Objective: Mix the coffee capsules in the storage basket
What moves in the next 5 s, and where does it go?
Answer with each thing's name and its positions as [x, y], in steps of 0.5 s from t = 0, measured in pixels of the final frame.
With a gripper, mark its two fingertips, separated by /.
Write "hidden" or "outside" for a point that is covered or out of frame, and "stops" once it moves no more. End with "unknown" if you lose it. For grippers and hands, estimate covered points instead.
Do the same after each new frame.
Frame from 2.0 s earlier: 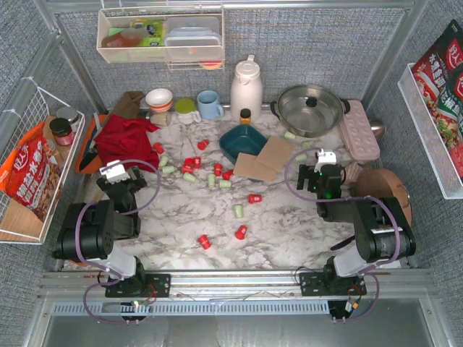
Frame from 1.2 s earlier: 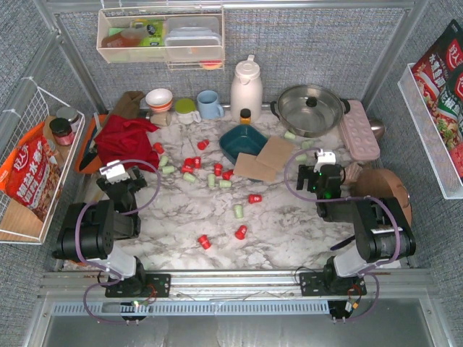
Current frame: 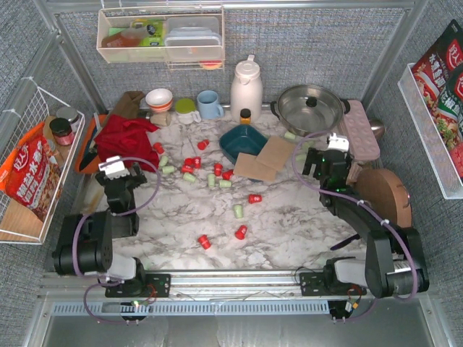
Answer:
brown cardboard sheet: [275, 154] [275, 154] [275, 154] [275, 154] [274, 154] [272, 153] [275, 148] [282, 133] [332, 146] [338, 168] [337, 170]
robot's left gripper: [113, 172]/[137, 164] [93, 136]/[116, 122] [107, 144]/[129, 132] [105, 143]/[126, 131] [108, 144]/[129, 132] [109, 144]/[130, 132] [110, 144]/[131, 132] [114, 144]/[135, 133] [132, 142]/[152, 133] [157, 147]/[178, 143] [197, 161]/[218, 162]
robot's right gripper: [310, 161]/[335, 165] [308, 162]/[332, 168] [287, 157]/[308, 164] [275, 152]/[293, 161] [271, 150]/[287, 160] [278, 152]/[283, 155] [283, 147]/[283, 147] [292, 132]/[292, 132] [338, 146]/[338, 146] [339, 151]/[343, 153] [338, 150]/[357, 162]

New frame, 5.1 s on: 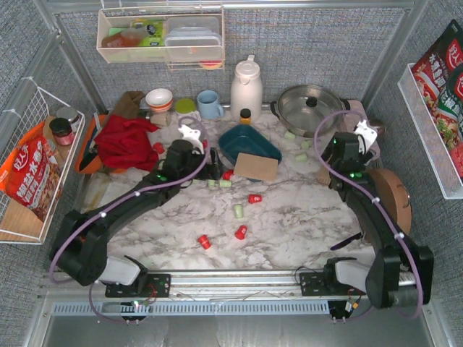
brown cardboard sheet: [256, 167] [256, 167] [256, 167] [258, 166] [262, 165] [263, 171] [259, 187] [282, 176] [319, 167] [341, 168] [345, 171]
round wooden cutting board: [382, 207] [382, 207] [382, 207] [382, 207] [382, 207] [382, 207] [382, 207] [382, 207] [382, 207] [387, 207] [397, 209]
robot's left gripper: [206, 166]/[226, 167] [229, 172]/[245, 172] [232, 172]/[247, 168] [237, 170]/[243, 168] [243, 158]/[243, 158] [247, 168]/[247, 168] [247, 181]/[247, 181] [232, 159]/[252, 179] [219, 156]/[245, 160] [238, 155]/[262, 156] [236, 162]/[256, 160]
robot's right gripper: [333, 151]/[353, 162] [320, 157]/[343, 165] [313, 157]/[337, 165] [311, 157]/[336, 164] [304, 155]/[330, 160] [270, 176]/[288, 159] [262, 182]/[267, 168] [269, 172]/[269, 172] [338, 151]/[338, 151] [355, 145]/[374, 163] [329, 130]/[354, 140]

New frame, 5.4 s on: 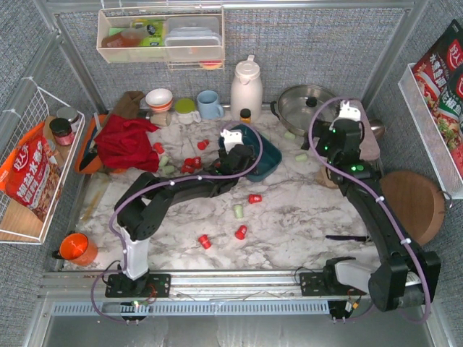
teal storage basket: [250, 153] [252, 152] [252, 152] [252, 153] [259, 162] [257, 164] [254, 164] stops
robot's left gripper: [236, 164]/[255, 161] [236, 164]/[251, 162] [233, 164]/[247, 162] [235, 162]/[243, 161] [238, 164]/[240, 164] [233, 163]/[236, 163] [229, 163]/[233, 164] [223, 166]/[230, 166] [227, 163]/[233, 162] [227, 163]/[238, 160] [207, 140]/[233, 138]
robot's right gripper: [307, 136]/[333, 141] [288, 166]/[314, 166] [287, 168]/[313, 169] [287, 168]/[312, 169] [286, 169]/[311, 169] [284, 170]/[309, 170] [283, 171]/[308, 171] [281, 173]/[306, 172] [279, 173]/[303, 172] [279, 174]/[304, 173] [295, 167]/[320, 169]

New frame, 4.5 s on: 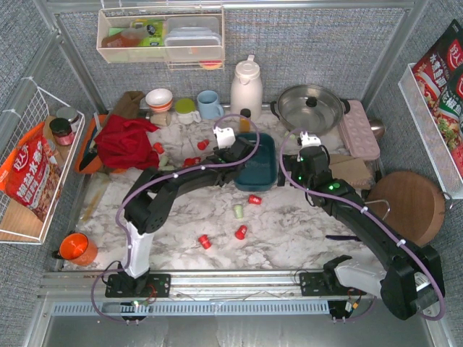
robot's left gripper: [226, 163]/[238, 159] [206, 139]/[232, 138] [191, 144]/[217, 155] [177, 137]/[206, 144] [173, 136]/[203, 142] [169, 135]/[200, 141] [169, 136]/[199, 142] [167, 135]/[198, 142] [170, 136]/[200, 142] stops
robot's right gripper: [279, 174]/[304, 172] [295, 166]/[321, 169] [298, 152]/[316, 161] [299, 150]/[311, 161] [295, 154]/[305, 164] [297, 156]/[305, 164] [302, 161]/[306, 165] [303, 155]/[308, 157] [264, 148]/[271, 147] [240, 159]/[245, 156] [243, 160]/[257, 155]

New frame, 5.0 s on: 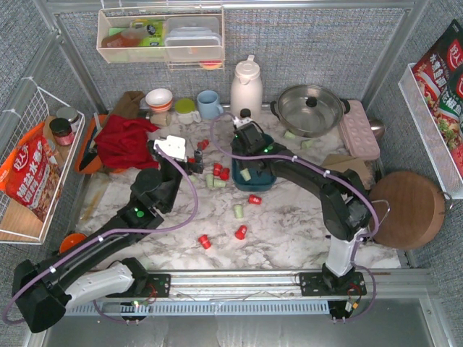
pale green coffee capsule: [307, 145] hidden hidden hidden hidden hidden hidden hidden [264, 179] stops
robot's right gripper: [242, 161]/[256, 156] [275, 140]/[290, 141] [297, 140]/[309, 145] [296, 141]/[309, 149] [302, 140]/[312, 150] [307, 143]/[313, 149] [309, 142]/[316, 147] [272, 150]/[281, 151] [246, 166]/[259, 165] [257, 151]/[275, 150] [282, 131]/[298, 135]

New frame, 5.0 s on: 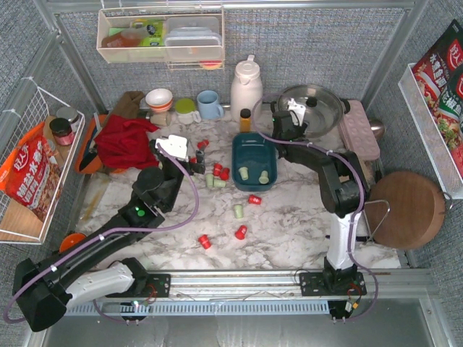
robot's left gripper: [175, 137]/[204, 144] [180, 139]/[209, 146] [179, 138]/[208, 145] [175, 136]/[205, 143] [176, 137]/[205, 143] [174, 136]/[204, 143] [175, 136]/[205, 143] [201, 142]/[227, 152] [206, 167]/[230, 171] [204, 176]/[227, 179] [211, 177]/[234, 179]
robot's right gripper: [283, 131]/[299, 135] [283, 128]/[297, 134] [287, 131]/[300, 137] [292, 138]/[300, 142] [290, 138]/[302, 143] [288, 129]/[303, 130] [287, 135]/[301, 126] [277, 133]/[299, 121] [295, 154]/[319, 157] [293, 145]/[311, 154] [295, 131]/[306, 139]

